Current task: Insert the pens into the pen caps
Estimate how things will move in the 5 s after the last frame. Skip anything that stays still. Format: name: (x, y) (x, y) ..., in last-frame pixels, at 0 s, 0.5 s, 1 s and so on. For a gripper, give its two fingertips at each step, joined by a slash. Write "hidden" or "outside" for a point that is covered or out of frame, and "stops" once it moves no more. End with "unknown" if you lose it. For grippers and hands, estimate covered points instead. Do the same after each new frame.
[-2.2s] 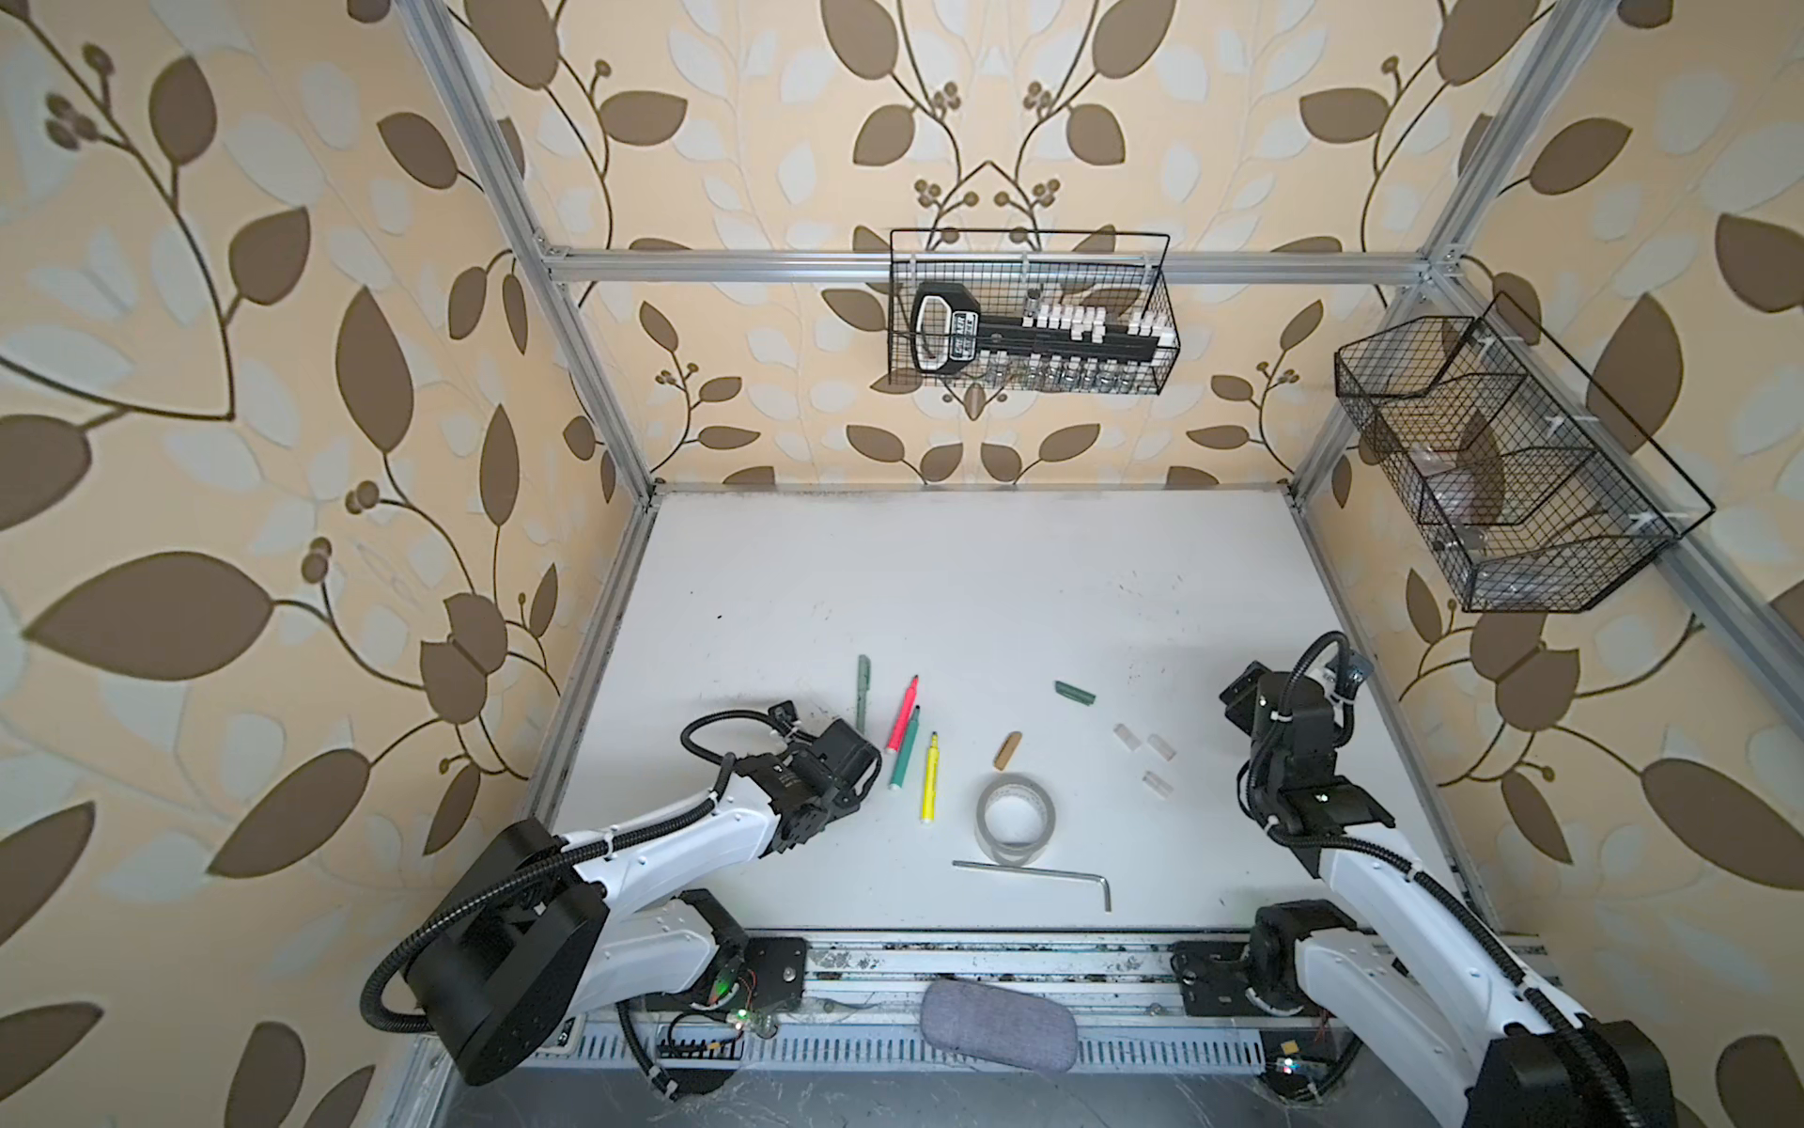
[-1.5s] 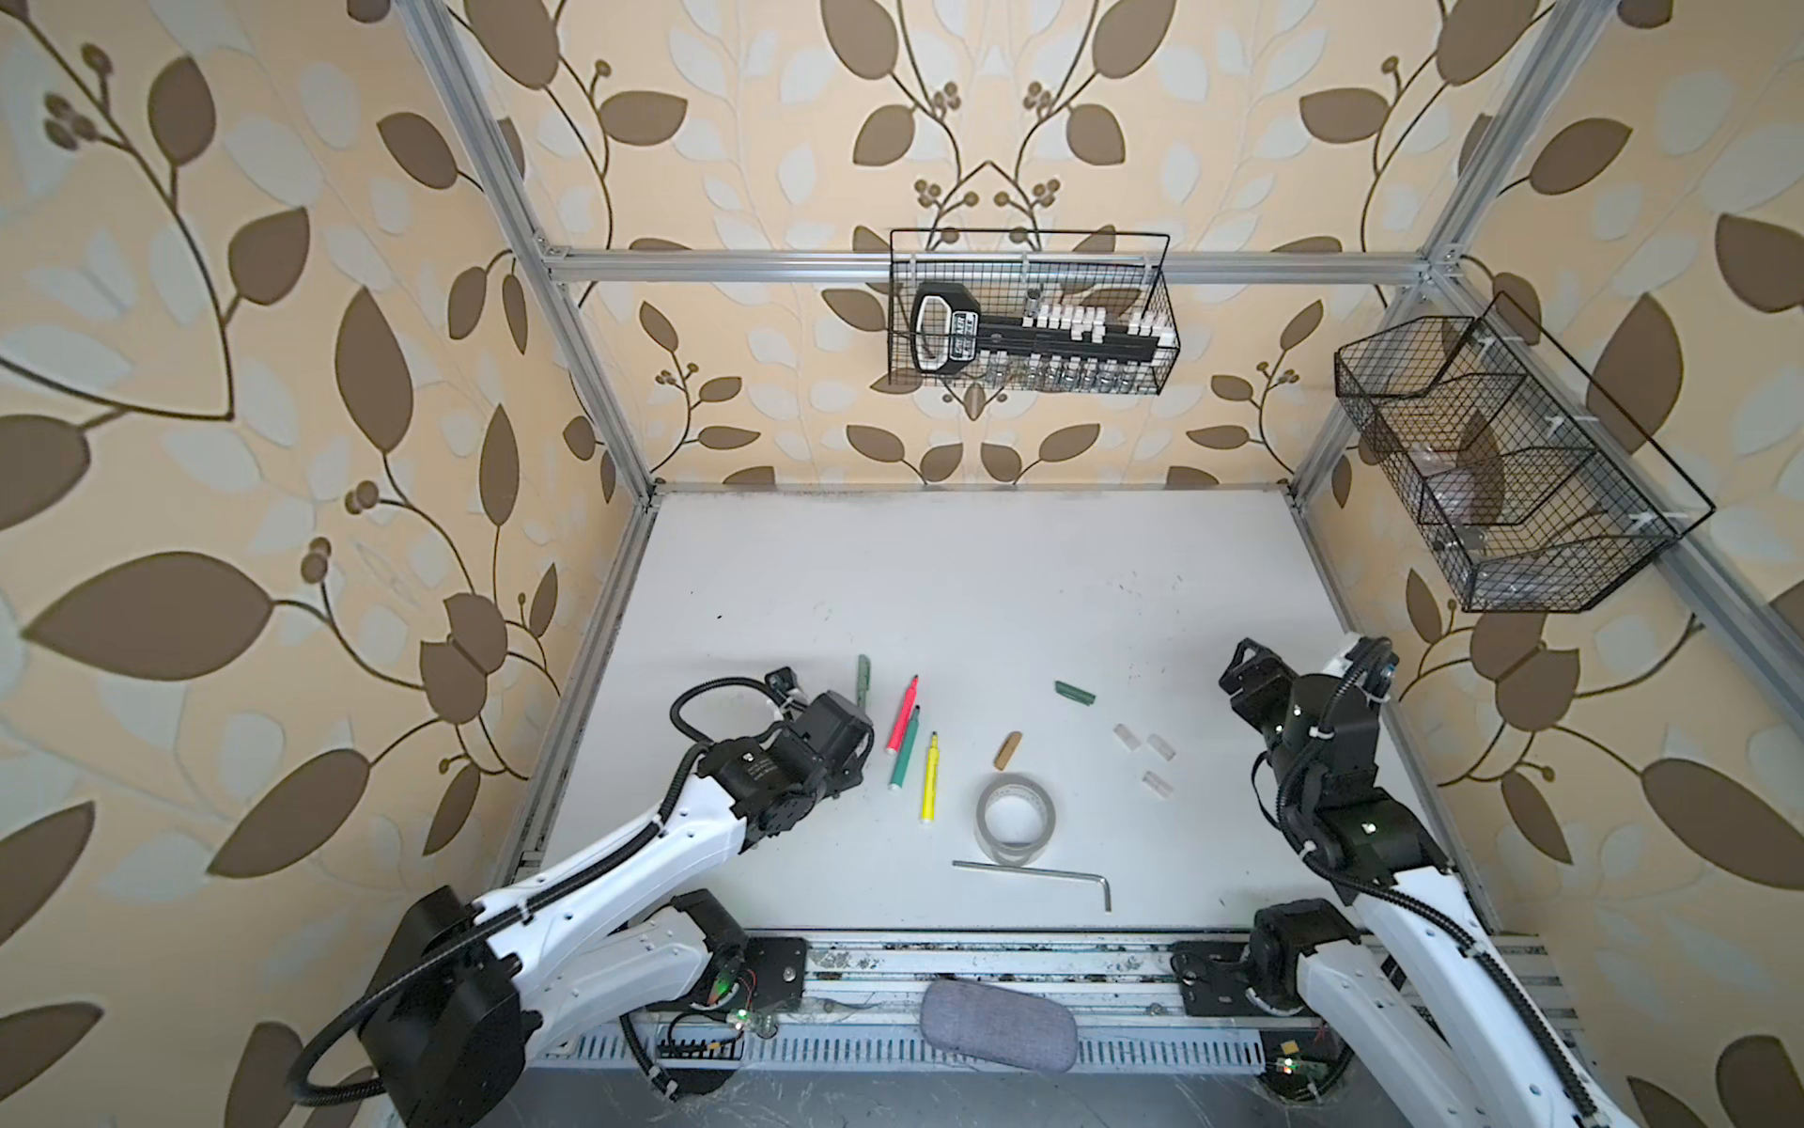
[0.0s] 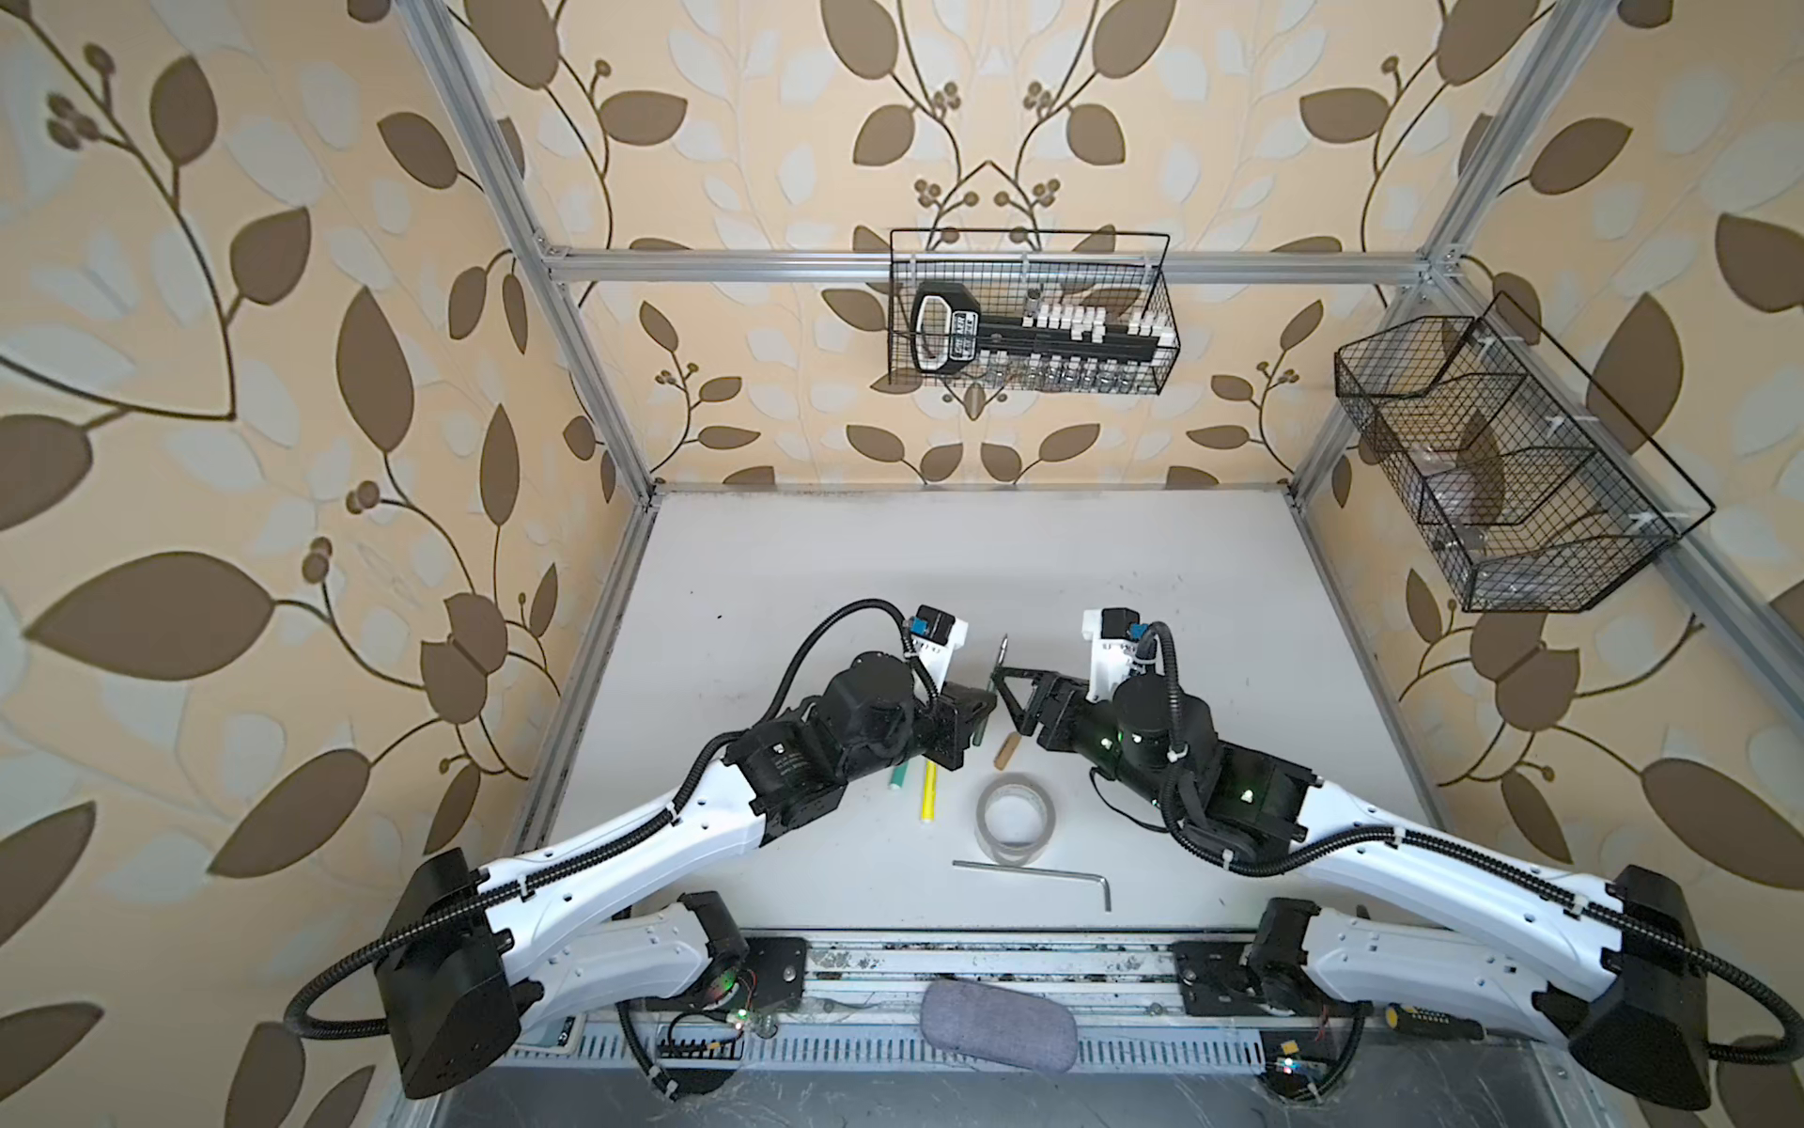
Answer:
right gripper: (995, 677)/(1006, 671) (995, 670)/(1013, 664) (994, 670)/(1016, 667) (992, 671)/(1018, 671) (1011, 662)/(1033, 660) (1093, 642)/(1100, 628) (1103, 663)/(1117, 640) (1065, 680)/(1080, 651) (1050, 692)/(1058, 662) (1040, 705)/(1046, 677) (1044, 709)/(1048, 686)

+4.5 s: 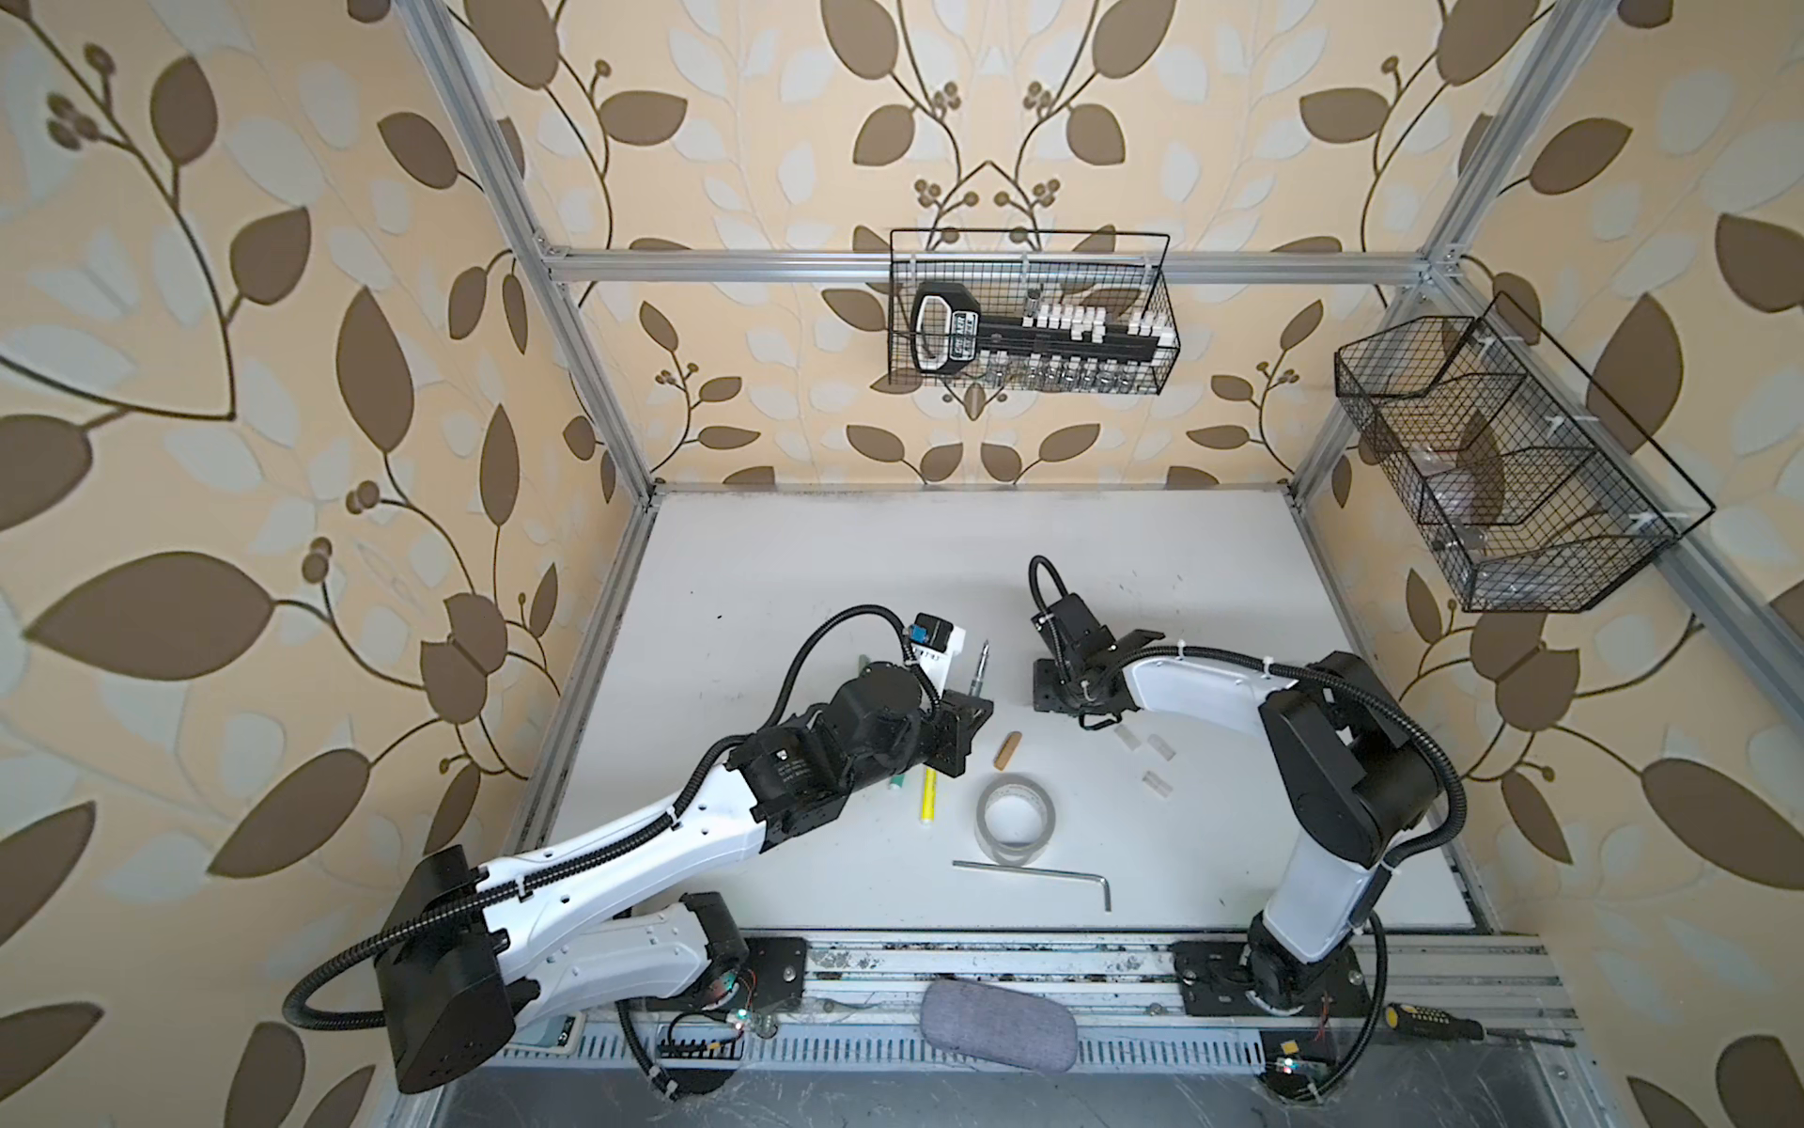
dark green pen: (975, 694) (975, 694) (975, 694) (981, 694) (996, 710) (1012, 711) stops
left gripper: (975, 699)/(987, 708) (975, 699)/(987, 708) (975, 699)/(987, 708) (981, 699)/(992, 708) (994, 717)/(1005, 724) (1011, 716)/(1023, 724) (1023, 712)/(1036, 719) stops
right gripper: (1040, 705)/(1046, 677) (1044, 709)/(1048, 686) (1043, 711)/(1046, 697) (1058, 707)/(1062, 695) (1065, 701)/(1071, 690) (1072, 674)/(1081, 663) (1075, 650)/(1087, 641) (1067, 638)/(1079, 629) (1056, 630)/(1068, 622) (1047, 631)/(1058, 623) (1041, 639)/(1052, 628)

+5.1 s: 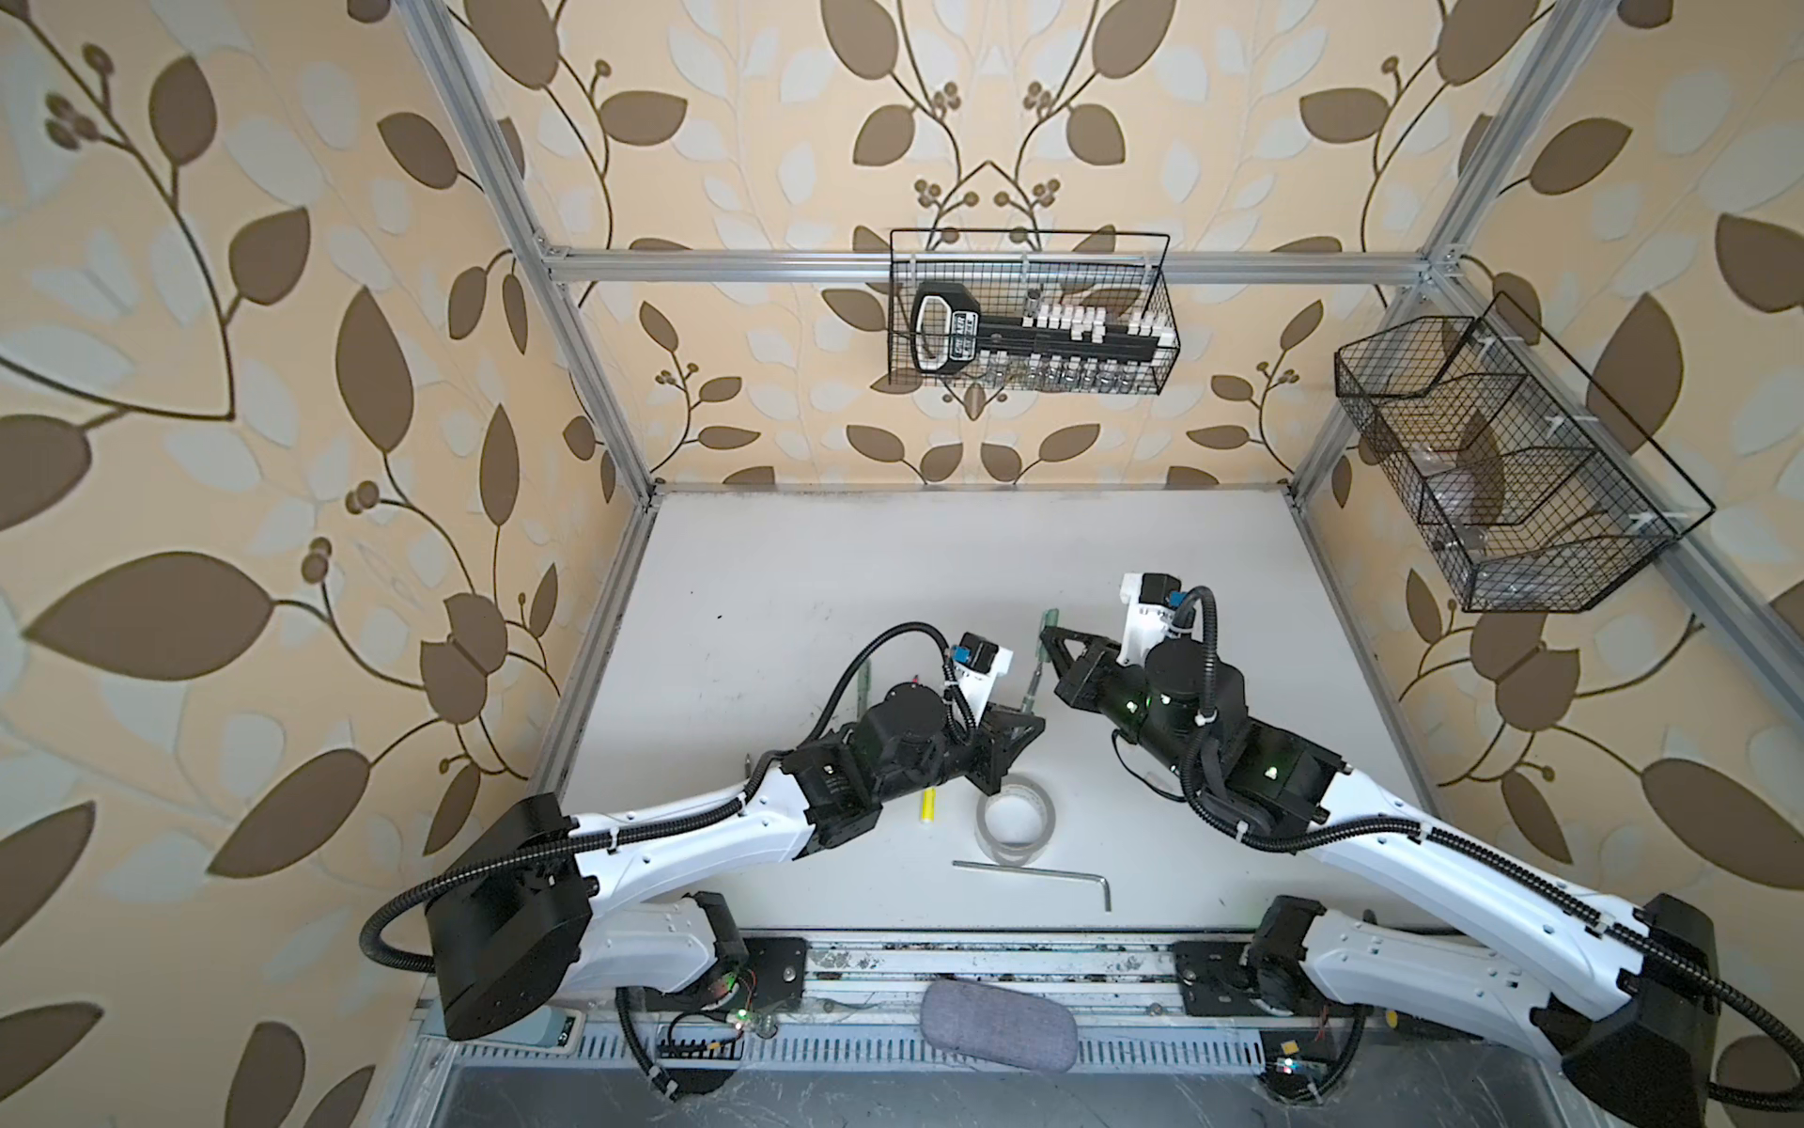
dark green pen: (1023, 711) (1021, 716) (1015, 722) (1010, 725) (1006, 717) (1010, 720) (1014, 724) (1017, 729) (1011, 726) (1006, 725) (931, 702)
dark green pen cap: (1046, 634) (1040, 644) (1032, 661) (1021, 676) (1018, 672) (1023, 675) (1029, 679) (1034, 685) (1030, 686) (1026, 685) (940, 662)
left gripper: (1023, 719)/(1037, 728) (1021, 725)/(1035, 733) (1018, 730)/(1030, 738) (1010, 733)/(1024, 739) (1009, 725)/(1023, 731) (1012, 729)/(1026, 736) (1015, 734)/(1029, 742) (1017, 741)/(1031, 749) (1011, 736)/(1025, 744) (1008, 733)/(1022, 742) (933, 712)/(947, 717)
right gripper: (1040, 640)/(1051, 629) (1035, 649)/(1046, 640) (1024, 667)/(1035, 658) (1015, 684)/(1026, 676) (1023, 685)/(1029, 674) (1020, 677)/(1028, 666) (1017, 668)/(1027, 656) (1015, 662)/(1026, 651) (1017, 657)/(1029, 647) (1015, 651)/(1029, 640) (1063, 645)/(1073, 633)

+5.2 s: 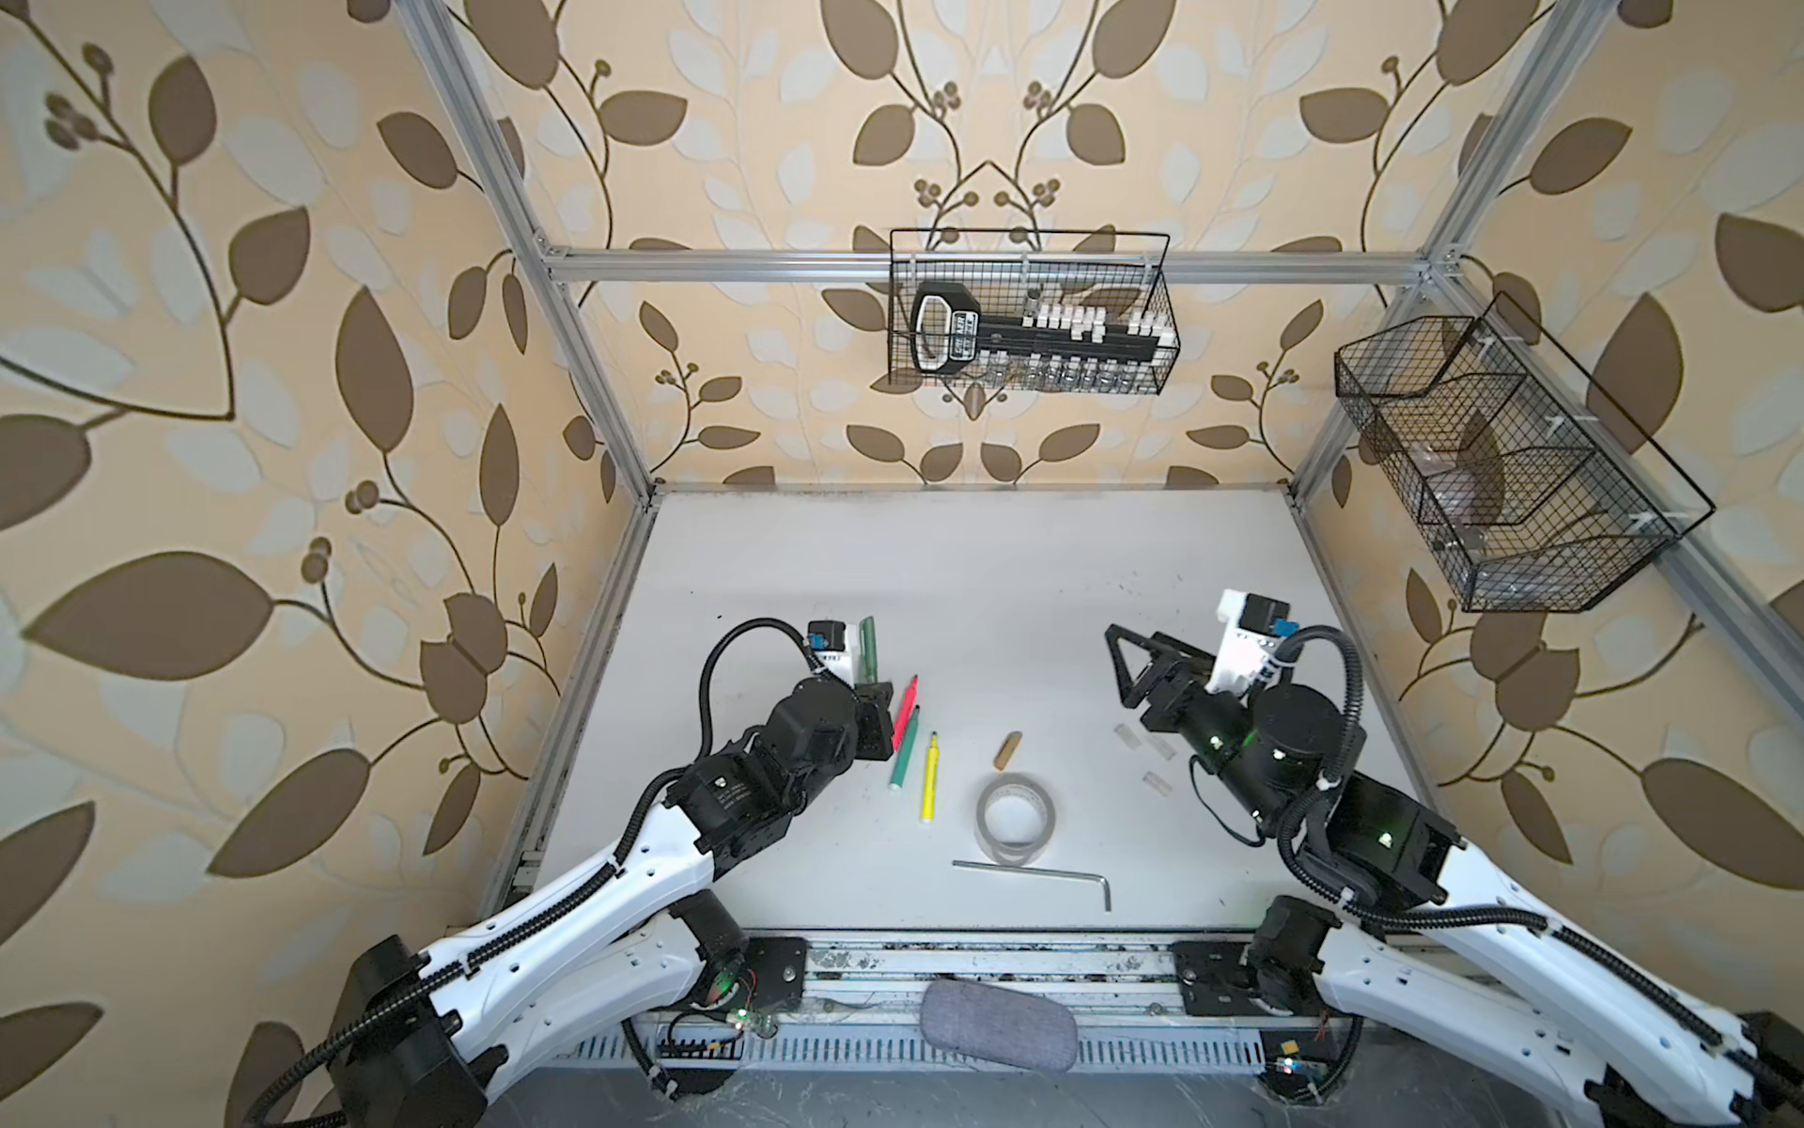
dark green pen: (868, 680) hidden hidden hidden (848, 722) stops
dark green pen cap: (868, 640) hidden hidden hidden hidden (843, 685) stops
tan pen: hidden hidden (750, 801) (750, 801) (750, 801) (750, 801) (750, 801) hidden hidden (780, 795) (800, 792)
left gripper: (868, 691)/(882, 694) (857, 747)/(868, 750) (846, 736)/(857, 739) (843, 728)/(854, 730) (837, 728)/(860, 733) (783, 730)/(810, 738) (754, 775)/(785, 784) (748, 800)/(779, 807) (761, 801)/(777, 807) (777, 792)/(788, 795) (798, 792)/(809, 795)
right gripper: (1108, 640)/(1113, 626) (1206, 691)/(1221, 657) (1198, 711)/(1226, 677) (1209, 702)/(1237, 671) stops

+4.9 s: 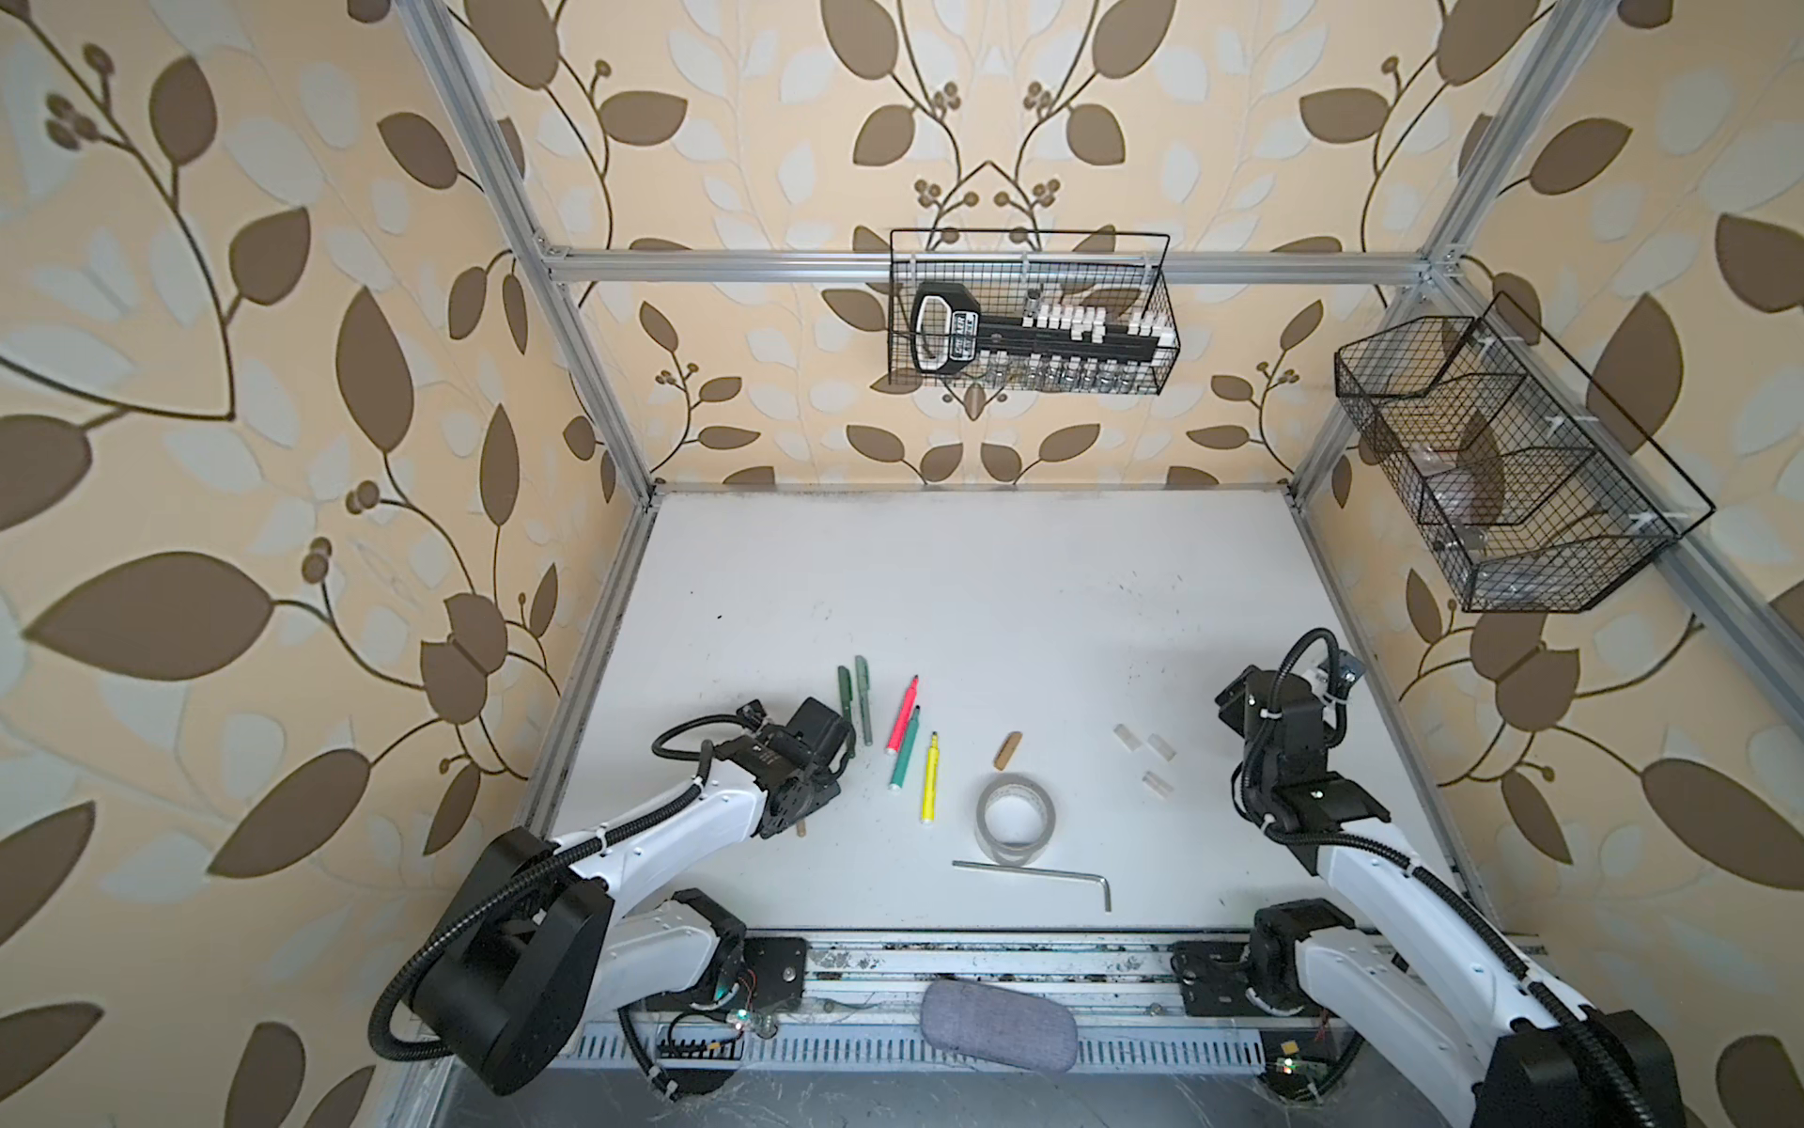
tan pen: (798, 792) (810, 788) (823, 784) (899, 694) (1018, 708) (1016, 691) (1020, 691) (1020, 691) (1020, 694) (953, 663) (861, 642)
left gripper: (795, 792)/(806, 795) (809, 790)/(820, 792) (823, 787)/(834, 790) (896, 697)/(908, 702) (1012, 708)/(1023, 716) (1007, 694)/(1016, 702) (1012, 694)/(1021, 703) (1015, 697)/(1026, 706) (1018, 702)/(1029, 711) (956, 678)/(968, 682) (866, 661)/(880, 661)
right gripper: (1218, 702)/(1249, 671) (1218, 704)/(1249, 673) (1218, 705)/(1249, 674) (1102, 626)/(1108, 618) (1023, 651)/(1029, 640) (1005, 668)/(1027, 658) (1012, 665)/(1029, 659) (1012, 663)/(1029, 657) (1015, 666)/(1032, 654) (1015, 685)/(1020, 670) (1022, 742)/(1020, 709)

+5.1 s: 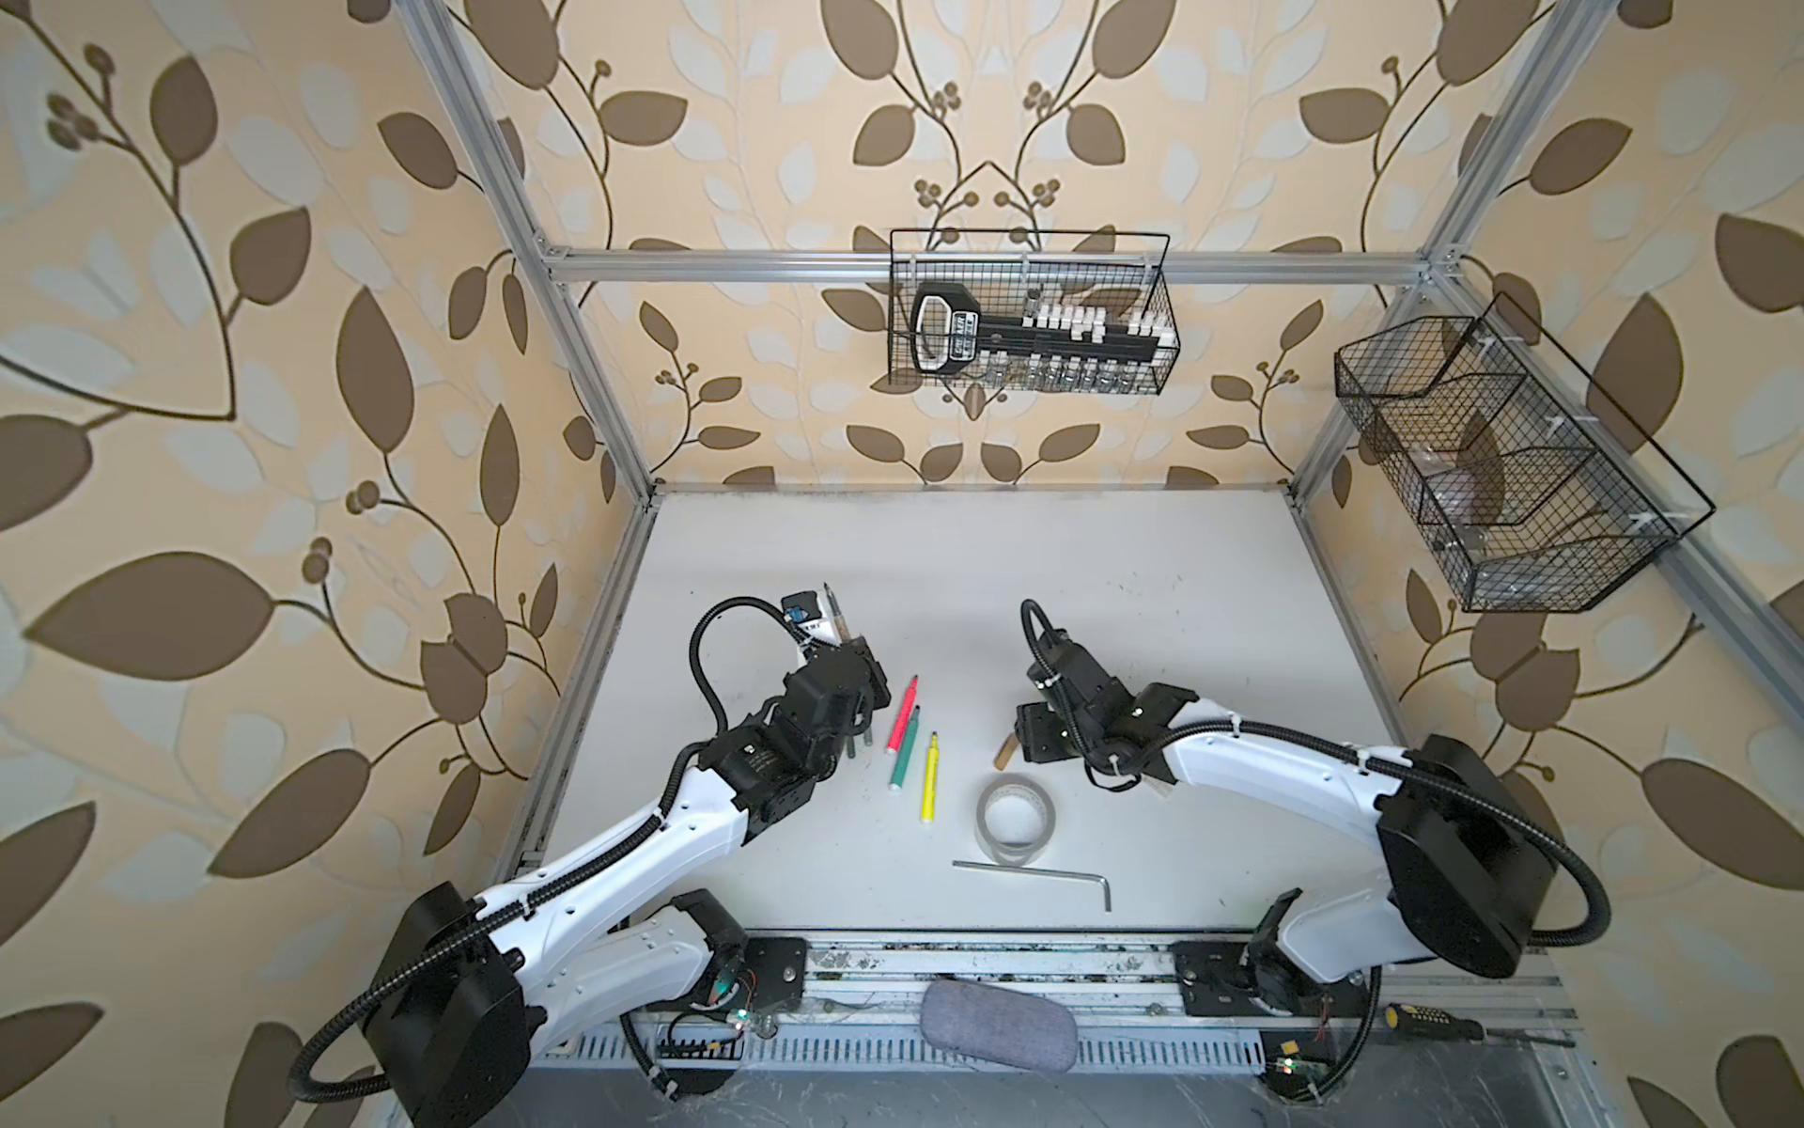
tan pen: (843, 637) (834, 637) (872, 605) (885, 578) (879, 584) (888, 612) (908, 654) (924, 685) (955, 692) (977, 694) (987, 699)
left gripper: (848, 657)/(862, 657) (840, 657)/(854, 657) (875, 625)/(889, 625) (888, 598)/(902, 598) (882, 603)/(896, 603) (888, 632)/(903, 633) (907, 673)/(921, 677) (926, 701)/(940, 707) (955, 707)/(969, 712) (977, 708)/(991, 713) (987, 713)/(1001, 719)
right gripper: (1023, 753)/(1020, 716) (1006, 767)/(1001, 730) (1005, 762)/(998, 734) (1020, 756)/(1018, 739) (1043, 761)/(1040, 747) (1047, 767)/(1044, 753) (1050, 767)/(1047, 753) (1056, 765)/(1055, 750) (1071, 757)/(1073, 743) stops

